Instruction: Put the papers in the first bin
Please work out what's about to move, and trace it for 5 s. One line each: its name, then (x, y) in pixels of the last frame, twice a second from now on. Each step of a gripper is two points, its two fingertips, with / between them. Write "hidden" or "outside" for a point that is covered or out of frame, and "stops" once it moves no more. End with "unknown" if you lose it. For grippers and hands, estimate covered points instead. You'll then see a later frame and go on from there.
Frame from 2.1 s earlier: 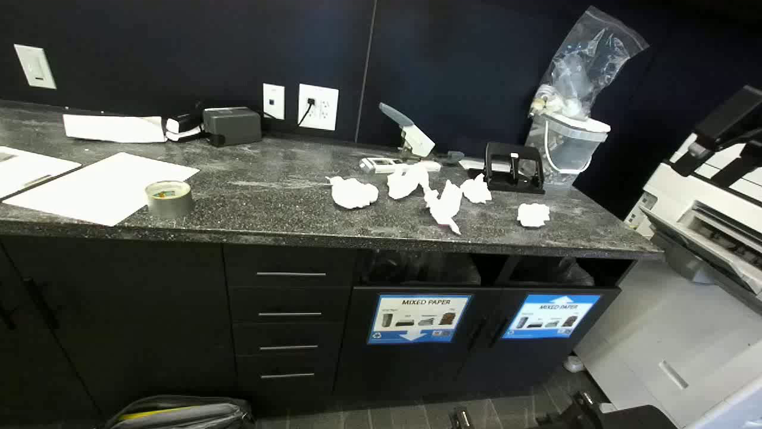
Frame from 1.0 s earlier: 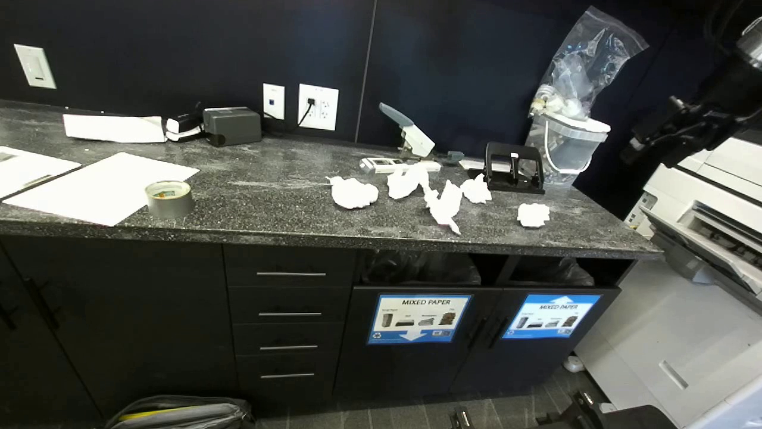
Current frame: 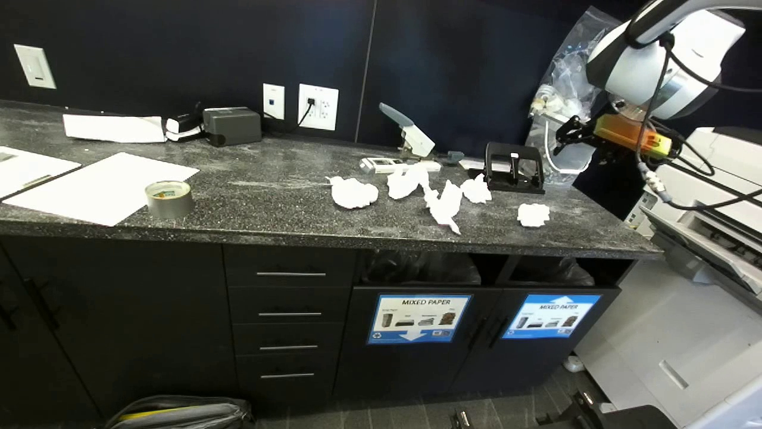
small crumpled white paper: (533, 214) (533, 214) (533, 214) (533, 215) (534, 217) (541, 220) (566, 226) (601, 232) (612, 261) (620, 287) (584, 283)
gripper: (588, 166)/(556, 154) (579, 197)/(549, 184) (561, 204)/(533, 189) (556, 217)/(528, 202) (551, 223)/(527, 211) (543, 222)/(535, 218) (565, 226)/(559, 224) (600, 232)/(596, 231) (629, 263)/(626, 263) (617, 285)/(615, 286) (579, 280)/(578, 282)

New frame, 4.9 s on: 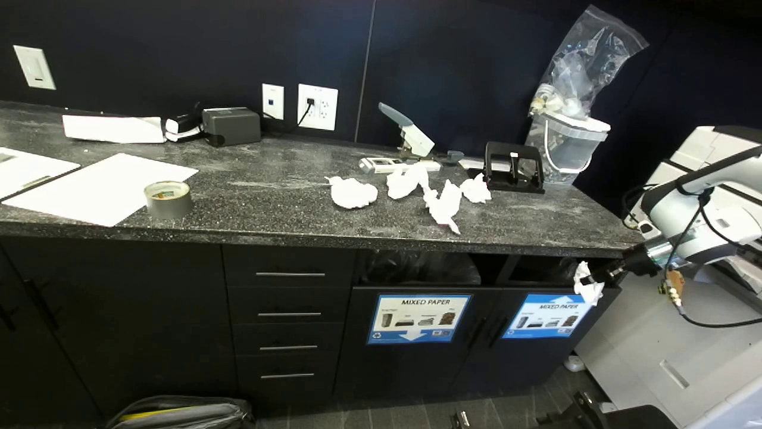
small crumpled white paper: (587, 284) (568, 279) (558, 274) hidden hidden hidden hidden hidden hidden hidden hidden
gripper: (584, 282)/(583, 283) (565, 276)/(563, 276) (559, 268)/(557, 268) (547, 266)/(544, 266) (538, 257)/(536, 256) (551, 261)/(539, 259) (579, 264)/(560, 264) (629, 266)/(602, 266) (637, 267)/(607, 269) (591, 237)/(566, 243) (529, 181)/(506, 184)

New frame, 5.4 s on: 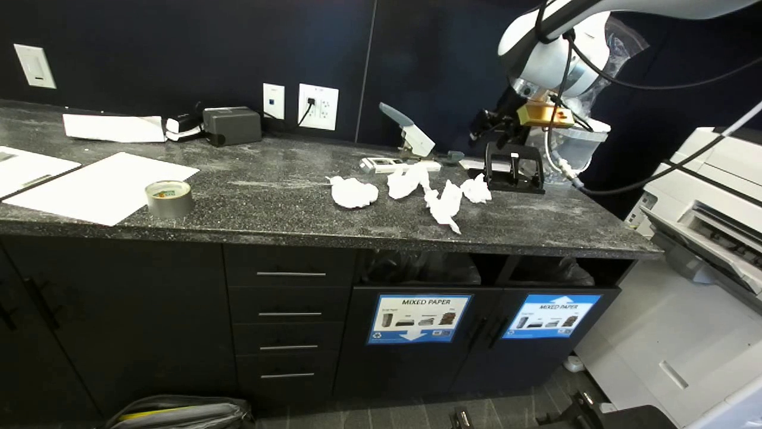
gripper: (497, 147)/(471, 146) (495, 155)/(468, 151) (502, 176)/(475, 175) (502, 187)/(476, 185) (498, 197)/(474, 195) (491, 201)/(480, 201) (487, 197)/(481, 197) (489, 191)/(471, 192) (486, 185)/(465, 187) (482, 184)/(465, 187) (475, 184)/(470, 185)

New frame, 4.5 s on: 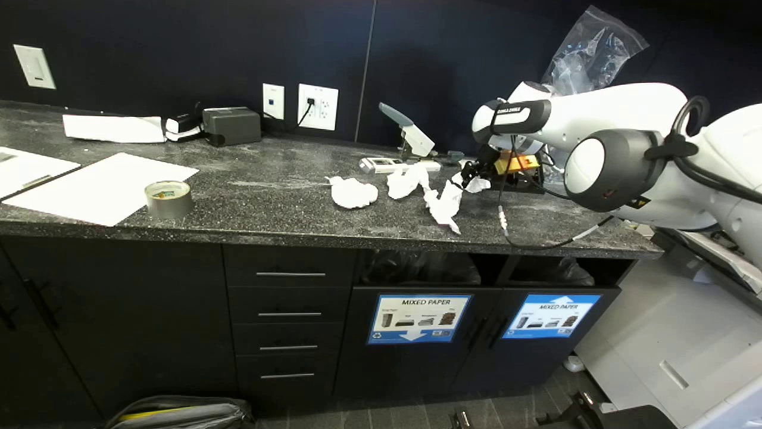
crumpled white paper: (470, 181) (467, 177) (480, 182) (502, 191) (538, 205) (572, 225) (591, 259) (608, 294) (611, 311) (594, 290) (580, 276)
gripper: (481, 184)/(465, 187) (475, 184)/(471, 185) (481, 190)/(478, 191) (513, 198)/(511, 198) (549, 210)/(547, 210) (583, 235)/(580, 235) (606, 260)/(603, 260) (622, 302)/(619, 302) (621, 327)/(618, 327) (593, 301)/(591, 302) (583, 285)/(581, 285)

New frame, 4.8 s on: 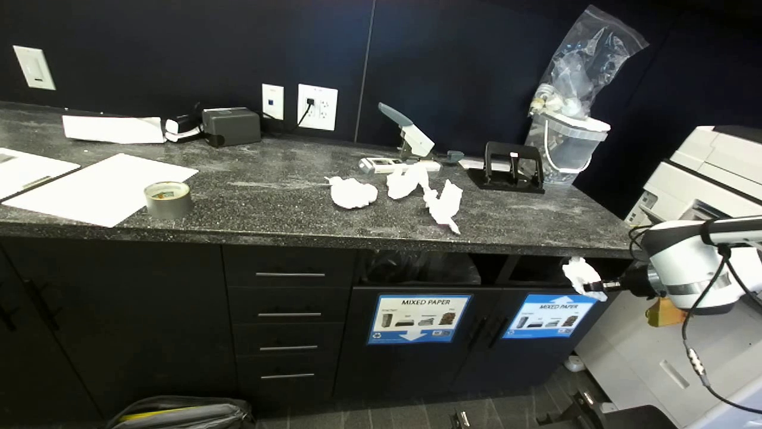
crumpled white paper: (583, 278) (576, 274) (567, 273) (556, 275) (549, 269) hidden hidden hidden hidden hidden hidden
gripper: (588, 288)/(586, 288) (574, 280)/(572, 281) (576, 283)/(574, 283) (561, 278)/(559, 278) (554, 272)/(552, 272) (560, 271)/(550, 271) (587, 277)/(563, 277) (610, 283)/(583, 283) (610, 292)/(584, 289) (603, 265)/(574, 262) (552, 211)/(524, 208)

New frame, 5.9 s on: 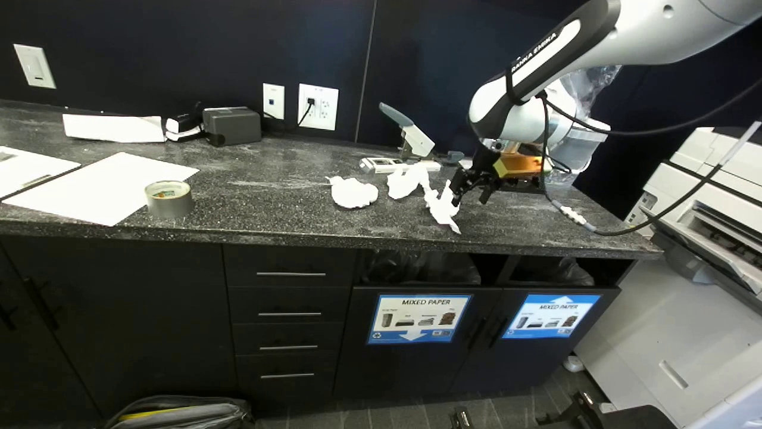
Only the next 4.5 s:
pointed crumpled white paper: (443, 206) (443, 206) (441, 208) (438, 210) (436, 212) (438, 210) (447, 207) (466, 212) (508, 229) (551, 244)
gripper: (482, 202)/(456, 205) (473, 204)/(448, 207) (467, 206)/(443, 206) (458, 213)/(435, 213) (452, 220)/(429, 221) (447, 220)/(432, 221) (442, 219)/(439, 219) (470, 224)/(465, 225) (516, 237)/(511, 238) (576, 261)/(570, 262)

